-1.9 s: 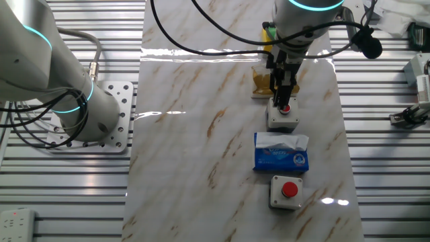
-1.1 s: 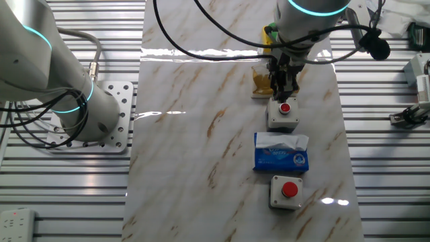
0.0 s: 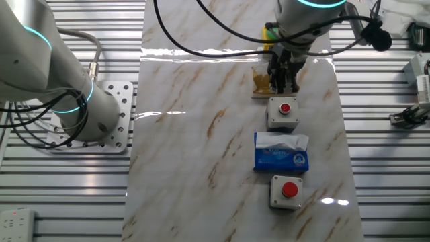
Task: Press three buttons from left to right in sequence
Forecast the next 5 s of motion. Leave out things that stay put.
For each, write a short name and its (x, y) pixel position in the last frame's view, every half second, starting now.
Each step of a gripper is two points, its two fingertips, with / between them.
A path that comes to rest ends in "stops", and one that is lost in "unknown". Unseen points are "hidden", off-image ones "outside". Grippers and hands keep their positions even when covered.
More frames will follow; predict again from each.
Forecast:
gripper: (274, 89)/(274, 89) (274, 90)/(274, 90) (273, 109)/(273, 109) (286, 150)/(286, 150) (287, 171)/(287, 171) (291, 178)/(291, 178) (294, 185)/(294, 185) (293, 186)/(293, 186) stops

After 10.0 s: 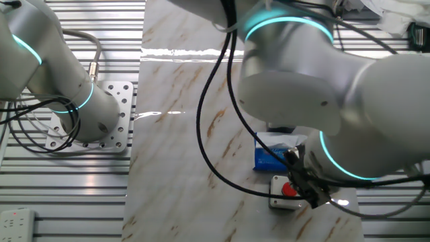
gripper: (295, 183)/(295, 183) (299, 173)/(299, 173) (302, 160)/(302, 160) (301, 161)/(301, 161) (304, 147)/(304, 147) (307, 113)/(307, 113) (304, 98)/(304, 98) (292, 103)/(292, 103) (284, 103)/(284, 103) (284, 103)/(284, 103) (283, 91)/(283, 105)

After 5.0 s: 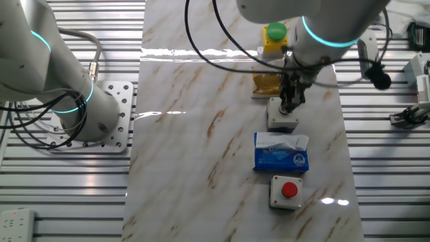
gripper: (283, 91)/(283, 105) (278, 85)/(280, 105) (276, 86)/(278, 106) (276, 86)/(278, 106) (277, 85)/(279, 105) (277, 82)/(279, 102) (277, 82)/(279, 102) (278, 85)/(280, 105) stops

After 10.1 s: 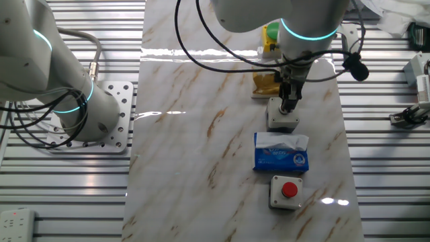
gripper: (285, 87)/(286, 106) (286, 85)/(287, 105) (284, 80)/(285, 100) (284, 78)/(284, 98) (283, 76)/(283, 97) (283, 77)/(283, 98) (283, 77)/(283, 98) (283, 77)/(283, 98) (283, 81)/(283, 95) (283, 86)/(283, 91) (278, 75)/(278, 75)

